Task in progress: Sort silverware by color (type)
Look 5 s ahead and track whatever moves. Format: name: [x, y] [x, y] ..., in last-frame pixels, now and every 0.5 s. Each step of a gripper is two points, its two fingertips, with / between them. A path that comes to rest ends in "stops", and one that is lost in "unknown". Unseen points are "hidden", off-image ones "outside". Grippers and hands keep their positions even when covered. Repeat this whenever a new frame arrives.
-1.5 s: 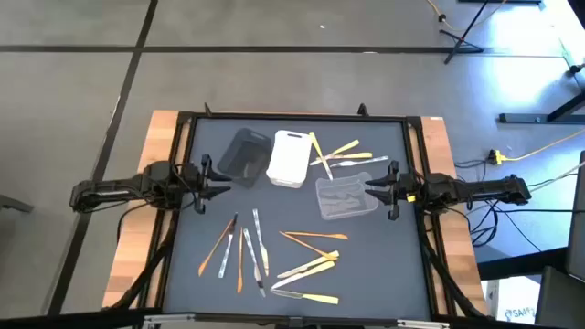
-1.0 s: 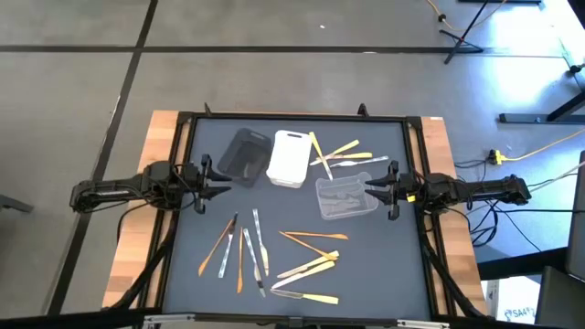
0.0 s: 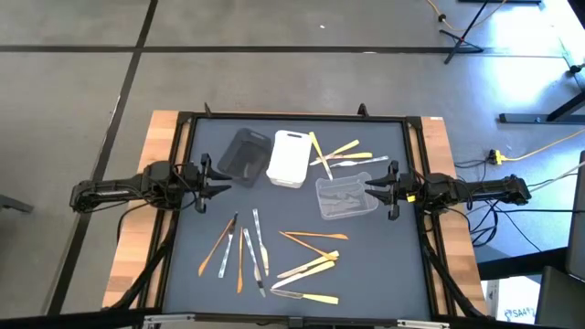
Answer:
robot's right gripper: [365, 190]/[365, 184] [365, 190]/[365, 184] [365, 186]/[366, 179] [372, 178]/[374, 164] [372, 152]/[380, 141] [357, 127]/[370, 118] [334, 123]/[345, 115] [327, 132]/[337, 124] [319, 147]/[327, 139] [316, 151]/[325, 143] [317, 151]/[325, 144]

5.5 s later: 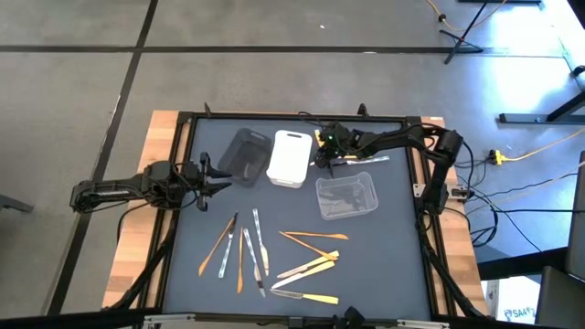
yellow-handled knife: [324, 154] [325, 152] [326, 152] [330, 146] [334, 130] [323, 122] [314, 129] [312, 132] [309, 135] [308, 137] [305, 143]
knife with blue-white patterned handle: [360, 162] [364, 160] [364, 160] [364, 158] [367, 150] [366, 164] stops
robot's left gripper: [232, 177]/[232, 184] [232, 177]/[232, 184] [232, 177]/[232, 184] [232, 177]/[232, 184] [231, 170]/[232, 176] [226, 155]/[227, 161] [233, 152]/[234, 157] [256, 144]/[258, 149] [282, 135]/[285, 139] [292, 132]/[296, 136] [292, 129]/[296, 134]
robot's right gripper: [319, 151]/[323, 147] [319, 150]/[321, 148] [320, 150]/[321, 149] [323, 141]/[324, 141] [328, 123]/[329, 123] [315, 119]/[316, 118] [306, 128]/[307, 127] [305, 130]/[306, 129] [304, 132]/[305, 131] [302, 136]/[303, 134] [300, 142]/[300, 141]

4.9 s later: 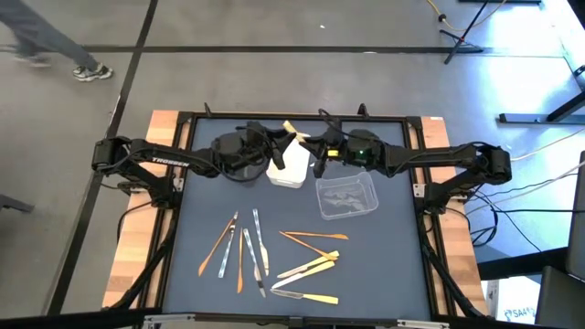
yellow-handled knife: [305, 143] [304, 145] [304, 145] [304, 144] [293, 139] [269, 132] [247, 145] [242, 158] [238, 160] stops
robot's left gripper: [292, 130]/[296, 134] [292, 130]/[296, 134] [294, 132]/[296, 134] [294, 132]/[296, 134] [291, 129]/[293, 131] [267, 115]/[269, 116] [247, 129]/[249, 130] [247, 144]/[249, 145] [244, 144]/[246, 145] [241, 140]/[245, 142] [241, 140]/[245, 142]
robot's right gripper: [300, 142]/[301, 141] [299, 144]/[300, 143] [299, 144]/[300, 143] [298, 147]/[301, 139] [327, 141]/[332, 131] [339, 145]/[344, 134] stops

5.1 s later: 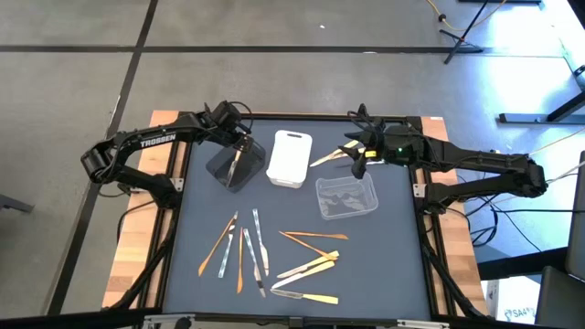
robot's left gripper: [241, 140]/[246, 142] [240, 136]/[245, 138] [246, 132]/[250, 135] [252, 139]/[256, 143] stops
robot's right gripper: [339, 146]/[345, 136] [351, 140]/[357, 130] [370, 132]/[376, 123] [377, 147]/[380, 137] [379, 164]/[381, 155] [377, 168]/[378, 159] [377, 171]/[377, 162] [378, 171]/[378, 168] [378, 169]/[378, 168] [382, 163]/[382, 162] [389, 162]/[389, 162]

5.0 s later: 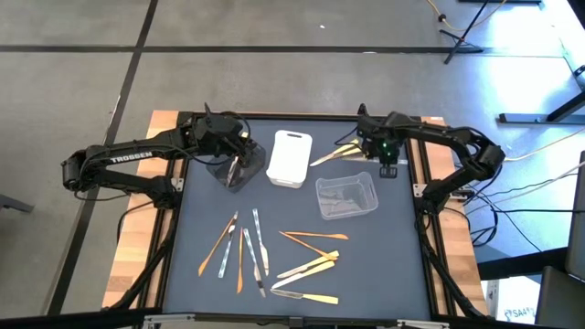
knife with blue-white patterned handle: [375, 160] [374, 156] [368, 165] [364, 184] [362, 190] [361, 196] [357, 196] [355, 197] [357, 197] stops
robot's right gripper: [389, 162]/[389, 162] [389, 155]/[389, 155] [380, 167]/[380, 166] [375, 187]/[375, 187] [373, 194]/[373, 193] [371, 198]/[371, 198] [367, 198]/[367, 198] [363, 199]/[363, 199] [365, 199]/[365, 198] [371, 199]/[371, 198] [371, 199]/[371, 199]

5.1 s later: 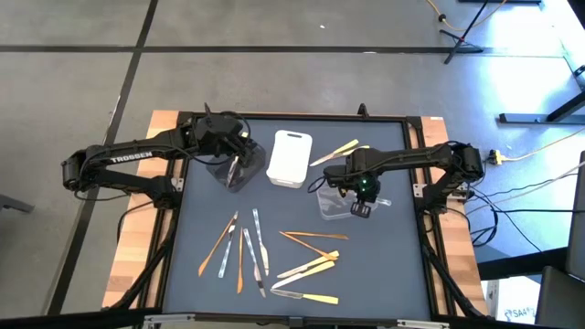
robot's left gripper: [253, 141]/[257, 145] [253, 141]/[257, 145] [253, 141]/[257, 145] [256, 149]/[260, 152] [259, 176]/[262, 178] [258, 202]/[261, 203] [263, 213]/[269, 214] [260, 228]/[266, 229] [260, 227]/[266, 229] [258, 220]/[265, 221] [254, 224]/[260, 224]
robot's right gripper: [370, 199]/[370, 199] [369, 200]/[370, 198] [369, 202]/[371, 196] [373, 200]/[375, 194] [375, 176]/[378, 170] [376, 158]/[380, 152] [380, 165]/[384, 160] stops

